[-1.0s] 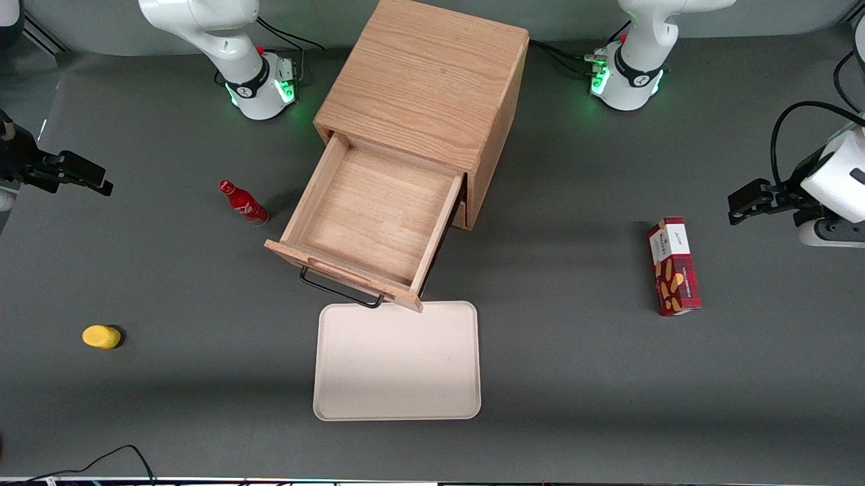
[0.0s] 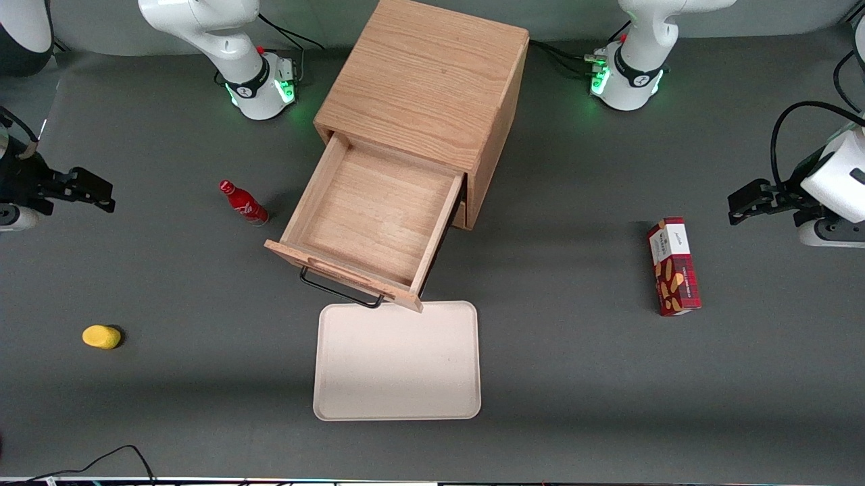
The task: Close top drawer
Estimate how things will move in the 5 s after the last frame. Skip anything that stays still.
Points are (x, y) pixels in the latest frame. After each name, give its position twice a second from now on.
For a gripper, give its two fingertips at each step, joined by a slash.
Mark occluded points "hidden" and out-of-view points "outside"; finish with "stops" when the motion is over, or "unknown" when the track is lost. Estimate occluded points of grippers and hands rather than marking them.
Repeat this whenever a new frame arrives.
wooden top drawer: (372, 217) (372, 217) (372, 217) (372, 217) (372, 217) (372, 217) (372, 217) (373, 216) (373, 214) (376, 209) (379, 201)
gripper: (54, 213)/(111, 210) (68, 278)/(127, 256) (176, 323)/(219, 289) (235, 329)/(270, 292) (283, 325)/(312, 287) (298, 325)/(325, 288) (310, 322)/(335, 285) (312, 322)/(337, 286) (313, 321)/(338, 285) (316, 316)/(341, 280) (321, 301)/(345, 265)

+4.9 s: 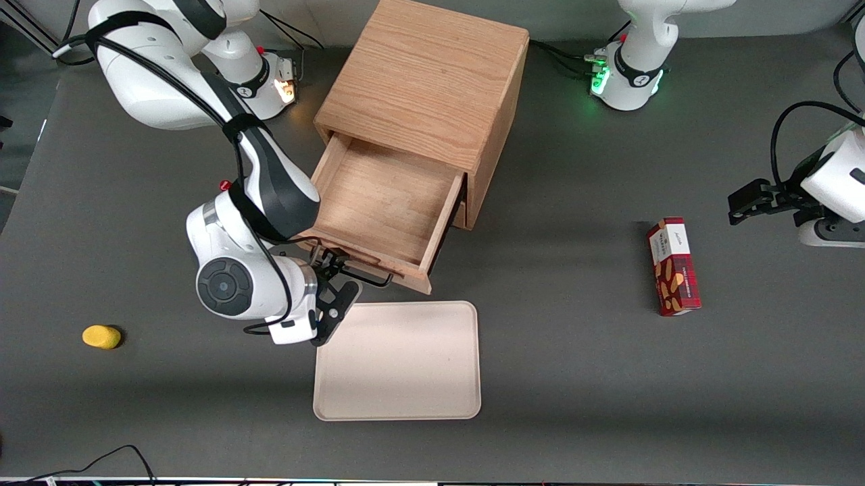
wooden top drawer: (378, 203) (384, 188) (391, 174) (397, 160) (403, 146) (409, 132) (412, 125) stops
gripper: (320, 303)/(344, 268) (330, 285)/(353, 250) (339, 267)/(363, 233) (351, 250)/(375, 216) (359, 235)/(382, 201) (365, 223)/(388, 189) (370, 214)/(393, 181) (372, 211)/(395, 178) (372, 212)/(396, 179) (370, 212)/(395, 178) (360, 211)/(386, 176)

